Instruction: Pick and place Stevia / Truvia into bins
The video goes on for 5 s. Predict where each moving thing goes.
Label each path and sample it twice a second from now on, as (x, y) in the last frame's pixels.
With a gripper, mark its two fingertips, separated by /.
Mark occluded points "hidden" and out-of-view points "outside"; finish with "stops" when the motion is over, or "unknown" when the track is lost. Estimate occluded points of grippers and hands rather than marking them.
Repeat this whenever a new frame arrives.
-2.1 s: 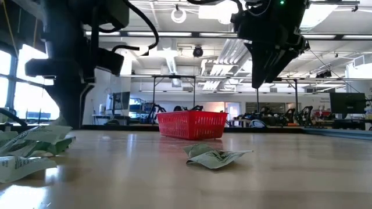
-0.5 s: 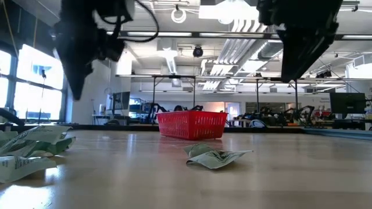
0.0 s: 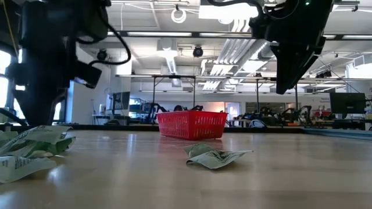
green and white sweetener packet: (217, 158) (217, 158) (217, 158) (217, 158) (219, 159) (202, 152) (178, 127) (181, 95) hidden hidden hidden
green and white sweetener packet: (201, 151) (201, 151) (201, 151) (201, 151) (201, 151) (191, 150) (178, 147) stops
robot's left gripper: (46, 135)/(41, 138) (93, 125)/(93, 125) (184, 86)/(186, 85) (123, 79)/(123, 71) (48, 82)/(44, 76) outside outside outside (49, 139)/(50, 137) (122, 102)/(122, 102) (168, 93)/(173, 88)
robot's right gripper: (280, 93)/(287, 89) (285, 92)/(293, 89) (302, 85)/(314, 86) (275, 85)/(250, 91) (281, 155)/(242, 142) (232, 172)/(217, 166) (190, 115)/(190, 115) (194, 100)/(196, 102) (206, 85)/(208, 94) (226, 84)/(229, 91) (209, 102)/(202, 106)

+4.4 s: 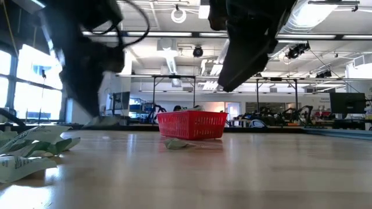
green and white sweetener packet: (178, 144) (178, 144) (178, 144) (193, 142) (195, 101) hidden hidden hidden hidden hidden hidden
green and white sweetener packet: (12, 139) (12, 139) (12, 139) (12, 139) (12, 139) (12, 139) (27, 139) (89, 140) hidden hidden hidden
robot's left gripper: (98, 121)/(98, 121) (174, 81)/(176, 78) (103, 80)/(103, 66) (56, 58)/(55, 45) (54, 88)/(52, 83) (65, 122)/(63, 119) (71, 148)/(42, 148) (112, 124)/(111, 124) (184, 77)/(186, 76) (87, 92)/(74, 83) (40, 114)/(9, 108)
robot's right gripper: (222, 83)/(225, 91) (223, 97)/(217, 103) (171, 115)/(172, 117) (194, 150)/(192, 148) (205, 85)/(205, 85) (193, 93)/(199, 100) (219, 89)/(225, 96) (229, 77)/(241, 86) (239, 68)/(254, 79) (239, 75)/(240, 80) (223, 77)/(222, 83)

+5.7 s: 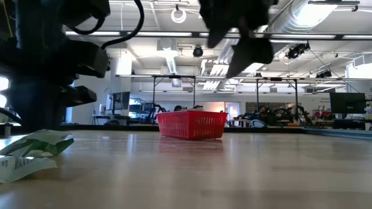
green and white sweetener packet: (46, 138) (94, 102) (156, 76) (179, 99) (179, 99) (179, 99) (178, 101) (177, 103) (178, 105) (182, 106) (188, 103)
robot's left gripper: (47, 147)/(46, 147) (84, 110)/(84, 110) (157, 82)/(157, 82) (179, 101)/(179, 101) (173, 104)/(173, 104) (173, 104)/(173, 104) (172, 107)/(172, 107) (173, 108)/(173, 108) (172, 108)/(172, 108) (175, 108)/(175, 108) (178, 107)/(181, 107)
robot's right gripper: (211, 49)/(227, 78) outside outside/(242, 0) outside/(257, 23) (305, 79)/(289, 98) (308, 45)/(290, 68) (312, 31)/(292, 56) (310, 35)/(291, 59) (296, 47)/(284, 56) (306, 43)/(287, 54) (306, 44)/(287, 55)

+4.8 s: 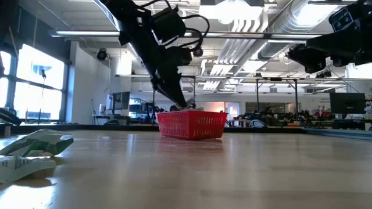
red plastic basket: (192, 125) (183, 125) (177, 125) stops
green and white sweetener packet: (36, 142) (36, 142) (43, 138) (62, 130) (80, 121) (86, 126) (88, 133) (94, 130) (118, 117) hidden hidden
green and white sweetener packet: (48, 148) (48, 148) (54, 144) (69, 135) (83, 126) (88, 130) (90, 136) (88, 136) (82, 138) stops
robot's left gripper: (185, 107)/(185, 106) (121, 105)/(111, 100) (56, 102)/(12, 86) (51, 155)/(16, 159) (75, 112)/(70, 111) (92, 116)/(86, 115) (87, 124)/(86, 119) (90, 137)/(94, 136) (147, 103)/(148, 103) (157, 96)/(164, 91) (81, 117)/(78, 112)

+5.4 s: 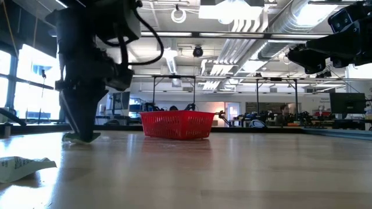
green and white sweetener packet: (22, 168) (22, 168) (22, 168) (22, 168) (22, 168) (54, 160) (108, 146) (151, 135) hidden hidden hidden
robot's left gripper: (84, 140)/(88, 140) (102, 130)/(102, 130) (178, 90)/(180, 89) (156, 93)/(156, 84) (97, 100)/(59, 93) (73, 115)/outside (47, 176)/outside (180, 98)/(180, 98) (179, 100)/(178, 100) (146, 46)/(145, 30) (120, 29)/(109, 4)

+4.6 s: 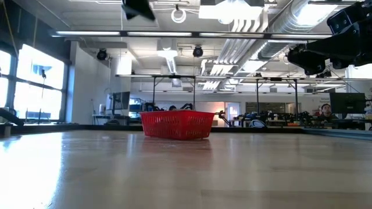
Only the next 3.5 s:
robot's left gripper: (153, 26)/(151, 6) (109, 31)/(95, 7) (88, 45)/(82, 31) (91, 71)/(92, 62) (90, 78)/(90, 70) stops

